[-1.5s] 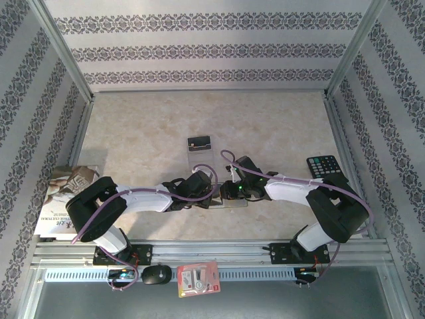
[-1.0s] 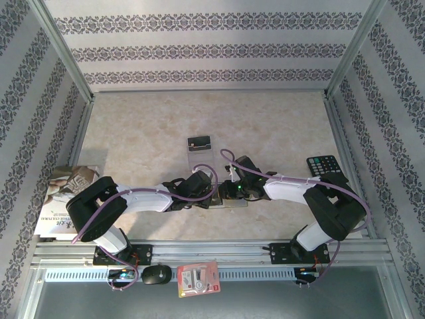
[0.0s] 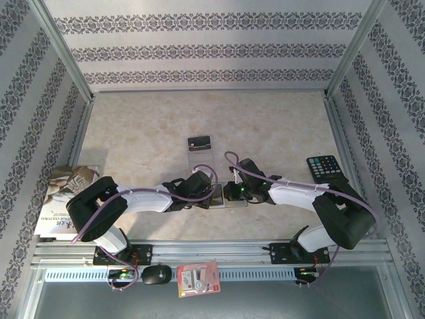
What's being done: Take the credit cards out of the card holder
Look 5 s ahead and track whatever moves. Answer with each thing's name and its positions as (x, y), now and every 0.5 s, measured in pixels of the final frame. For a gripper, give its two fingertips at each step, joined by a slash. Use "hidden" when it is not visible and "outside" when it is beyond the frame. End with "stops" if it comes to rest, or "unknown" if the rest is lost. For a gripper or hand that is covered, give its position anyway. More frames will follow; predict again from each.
black credit card: (216, 195) (217, 196) (218, 196) (218, 196) (218, 196) (220, 196) (223, 195) (226, 194) (228, 193) (231, 191) (225, 181)
robot's left gripper: (211, 197)/(213, 198) (212, 197)/(213, 197) (212, 197)/(213, 197) (212, 197)/(214, 197) (212, 197)/(214, 197) (207, 198)/(212, 199) (207, 194)/(211, 195) (219, 197)/(222, 198) stops
robot's right gripper: (222, 192)/(223, 192) (220, 192)/(222, 192) (219, 192)/(223, 192) (218, 192)/(223, 192) (219, 194)/(228, 192) (225, 193)/(235, 190) (229, 183)/(238, 181) (226, 189)/(233, 188) (225, 189)/(229, 189) (231, 187)/(231, 187) (239, 183)/(240, 183)

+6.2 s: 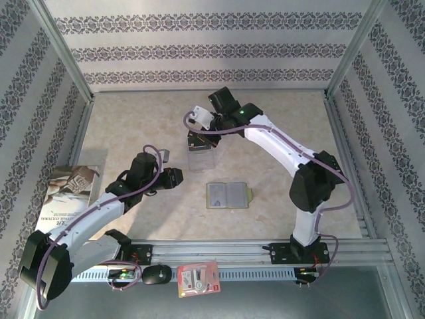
robot's left gripper: (181, 174)/(185, 173) (178, 176)/(183, 175) (177, 176)/(181, 175) (178, 177)/(182, 176) (178, 177)/(182, 176) (179, 175)/(183, 174) (175, 183)/(179, 182) (175, 188)/(179, 186) (175, 188)/(179, 187) (180, 190)/(183, 190) (196, 190)/(200, 190)
robot's right gripper: (199, 132)/(199, 132) (196, 133)/(196, 133) (195, 133)/(195, 133) (196, 135)/(196, 135) (195, 140)/(196, 134) (193, 130)/(196, 123) (203, 155)/(209, 150) (208, 196)/(214, 191) (208, 203)/(214, 196) (208, 198)/(208, 198) (219, 193)/(219, 192)

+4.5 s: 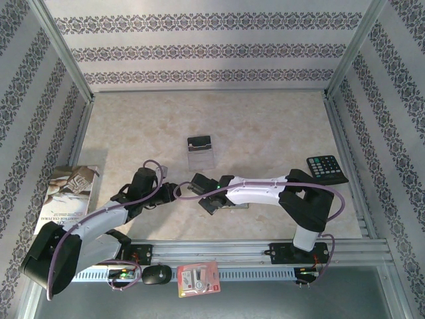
robot's left gripper: (179, 190)/(183, 189) (196, 191)/(199, 190) (199, 186)/(203, 185) (202, 189)/(205, 189) (211, 193)/(215, 193) (212, 193)/(217, 192) (217, 195)/(218, 195) (218, 193)/(218, 193) (216, 191)/(216, 191) (234, 197)/(237, 197) (240, 205)/(242, 204)
robot's right gripper: (208, 198)/(208, 198) (219, 193)/(219, 192) (214, 196)/(221, 191) (217, 193)/(217, 193) (218, 193)/(218, 193) (218, 193)/(218, 193) (218, 193)/(220, 192) (227, 183)/(234, 181) (241, 193)/(246, 192) (244, 184)/(250, 184) (246, 180)/(253, 180)

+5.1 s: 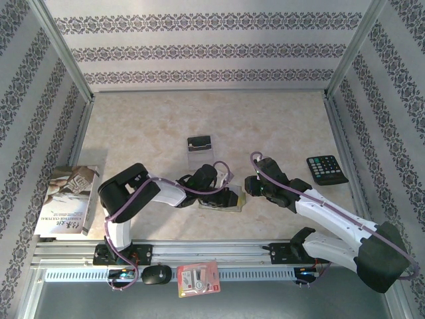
robot's left gripper: (240, 204)/(242, 204) (224, 191)/(227, 191) (202, 187)/(206, 188) (203, 193)/(208, 194) (202, 197)/(205, 198) (203, 194)/(208, 195) (207, 199)/(212, 201) (211, 199)/(214, 200) (212, 199)/(215, 200) (211, 200)/(214, 200) (208, 201)/(211, 202)
robot's right gripper: (246, 180)/(253, 180) (233, 181)/(239, 181) (212, 190)/(218, 189) (219, 188)/(228, 185) (218, 190)/(227, 187) (218, 190)/(227, 187) (220, 188)/(229, 184) (220, 189)/(227, 186) (219, 193)/(228, 189) (220, 195)/(227, 191) (225, 190)/(234, 187)

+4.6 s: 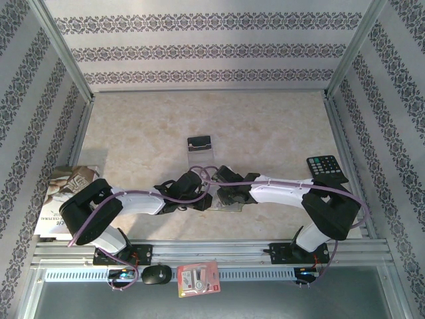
white patterned credit card: (214, 197) (215, 197) (216, 196) (217, 196) (219, 196) (224, 196) (225, 181) (215, 145) (205, 130) (198, 141) (197, 145)
robot's left gripper: (210, 200)/(213, 201) (207, 201)/(210, 202) (211, 192)/(214, 193) (212, 197)/(215, 197) (214, 197)/(216, 198) (214, 197)/(216, 198) (211, 194)/(215, 195) (182, 170)/(199, 172) (167, 174)/(185, 173) (162, 175)/(180, 174) (160, 176)/(178, 174)
robot's right gripper: (221, 194)/(229, 190) (225, 188)/(234, 185) (221, 190)/(228, 189) (220, 193)/(226, 192) (218, 193)/(224, 192) (220, 191)/(220, 191) (232, 185)/(232, 185) (219, 141)/(219, 141) (200, 125)/(200, 125) (200, 139)/(200, 139) (199, 143)/(199, 143)

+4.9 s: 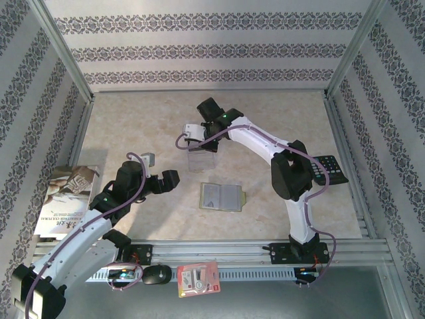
white patterned credit card: (197, 144) (198, 147) (199, 143) (199, 138) (199, 133) (197, 150) (197, 154) (198, 150) stops
robot's left gripper: (160, 175)/(179, 174) (160, 177)/(179, 175) (161, 177)/(179, 174) (163, 177)/(180, 174) (162, 176)/(177, 172) (161, 176)/(177, 172) (161, 175)/(176, 171) (161, 175)/(176, 171) (160, 175)/(176, 172) (160, 176)/(176, 172) (168, 184)/(181, 180)
robot's right gripper: (199, 141)/(199, 141) (200, 144)/(200, 144) (197, 147)/(197, 147) (195, 143)/(195, 138) (186, 121)/(187, 120) (198, 160)/(198, 160) (197, 158)/(197, 158) (194, 152)/(194, 152) (194, 145)/(194, 145) (199, 149)/(206, 146) (205, 193)/(212, 188)

